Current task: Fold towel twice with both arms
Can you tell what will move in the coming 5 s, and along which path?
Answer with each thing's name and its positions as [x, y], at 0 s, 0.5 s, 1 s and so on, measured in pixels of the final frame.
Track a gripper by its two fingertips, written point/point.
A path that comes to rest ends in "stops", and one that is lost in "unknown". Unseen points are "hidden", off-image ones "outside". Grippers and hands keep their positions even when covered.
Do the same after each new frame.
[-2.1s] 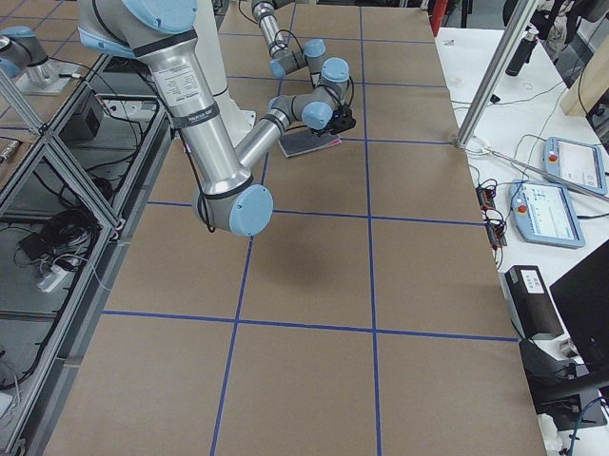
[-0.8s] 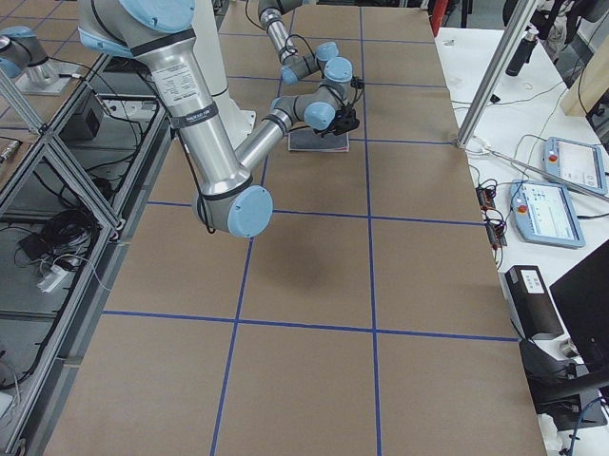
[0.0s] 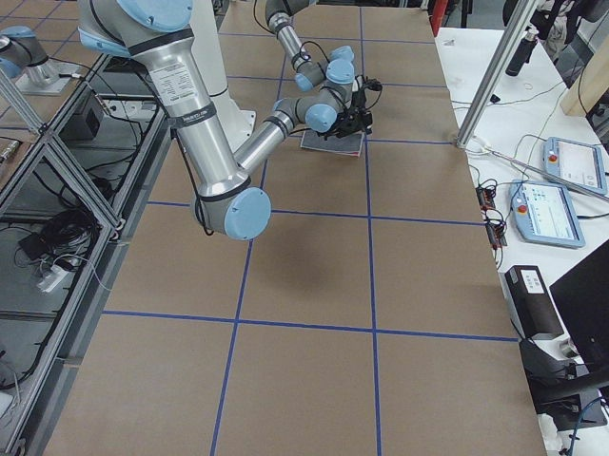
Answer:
robot's left gripper: [366, 130]/[369, 132] [352, 116]/[359, 118] [336, 113]/[342, 114] [320, 120]/[323, 121] [313, 123]/[315, 124] [309, 125]/[312, 126] stops
robot's right gripper: [348, 130]/[326, 138] [351, 131]/[329, 139] [353, 131]/[331, 140] [356, 132]/[334, 141] [357, 132]/[335, 142] [358, 132]/[336, 141] [359, 132]/[337, 142] [359, 135]/[337, 145] [360, 137]/[339, 148] [362, 140]/[341, 151] [362, 143]/[341, 154]

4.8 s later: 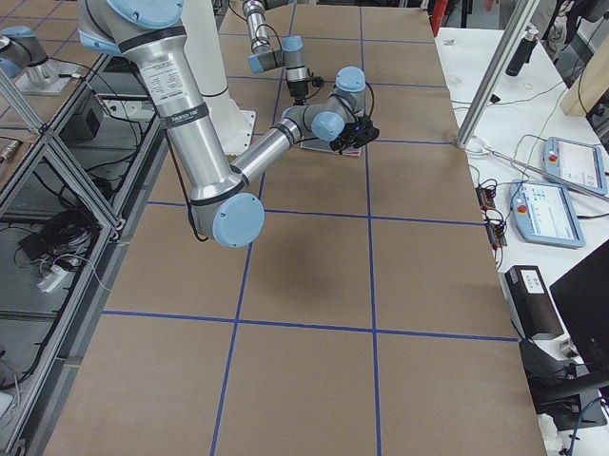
grey towel with pink underside: [332, 142] [337, 141] [343, 141] [347, 141] stops
robot's left gripper: [305, 126]/[305, 126] [313, 124]/[313, 124] [334, 126]/[334, 126] [355, 123]/[356, 123] [363, 125]/[363, 125] [364, 129]/[365, 129] [359, 127]/[367, 129] [353, 126]/[362, 128] [344, 130]/[352, 133] [339, 128]/[348, 130] [337, 114]/[346, 116]

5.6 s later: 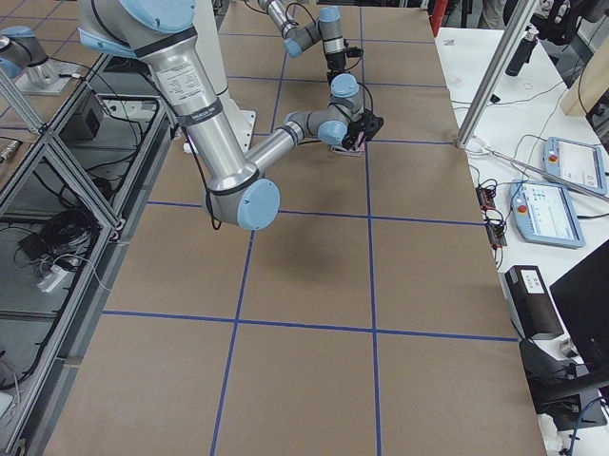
robot's right gripper: [368, 131]/[354, 148] [359, 128]/[355, 144] [362, 128]/[363, 142] [362, 134]/[364, 145] [360, 141]/[363, 150] stops

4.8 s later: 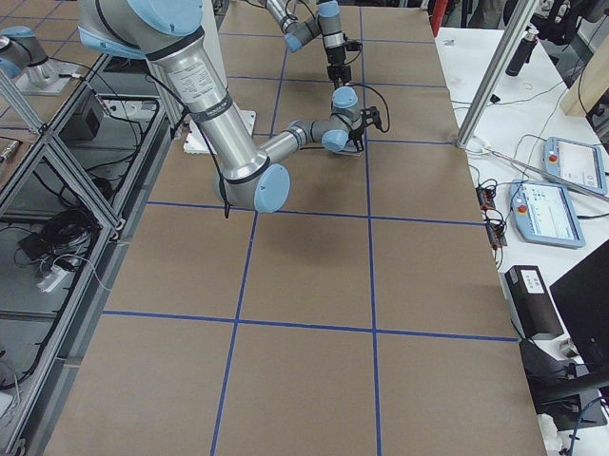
robot's left gripper: [338, 89]/[347, 90] [338, 89]/[347, 90] [338, 89]/[347, 90] [338, 89]/[347, 90] [338, 89]/[346, 90] [338, 89]/[346, 90] [338, 89]/[346, 90] [338, 89]/[346, 90] [342, 94]/[351, 94] [351, 99]/[360, 99] [349, 112]/[358, 110]

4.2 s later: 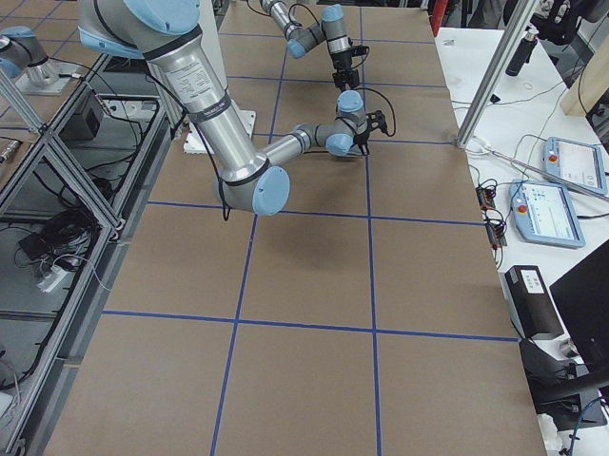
robot's left gripper: [346, 96]/[355, 96] [351, 104]/[361, 103] [347, 116]/[356, 115] [346, 121]/[355, 120] [344, 125]/[353, 124] [343, 129]/[350, 128] [343, 131]/[349, 130] [343, 131]/[348, 131] [343, 129]/[348, 129] [343, 117]/[348, 117] [346, 111]/[352, 111]
robot's right gripper: [365, 152]/[365, 152] [365, 152]/[365, 152] [365, 153]/[365, 153] [365, 153]/[365, 153] [365, 153]/[365, 153] [365, 153]/[365, 153] [365, 153]/[365, 153] [364, 154]/[364, 154] [364, 154]/[364, 154] [365, 151]/[366, 155] [361, 154]/[366, 173]

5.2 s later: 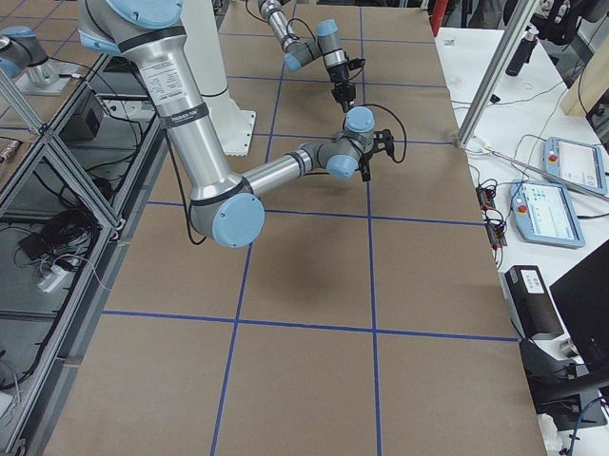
robot's left gripper: [349, 108]/[354, 107] [354, 72]/[362, 71] [351, 37]/[356, 38] [349, 12]/[347, 20] [342, 4]/[341, 12] outside/[343, 6] outside stops
robot's right gripper: [361, 161]/[364, 183] [364, 194]/[364, 217] [370, 224]/[370, 250] [370, 251]/[376, 279] [359, 257]/[364, 286] [355, 262]/[361, 291] [356, 262]/[361, 291] [356, 260]/[362, 290] [353, 265]/[359, 294] [354, 265]/[360, 294] [358, 263]/[364, 293]

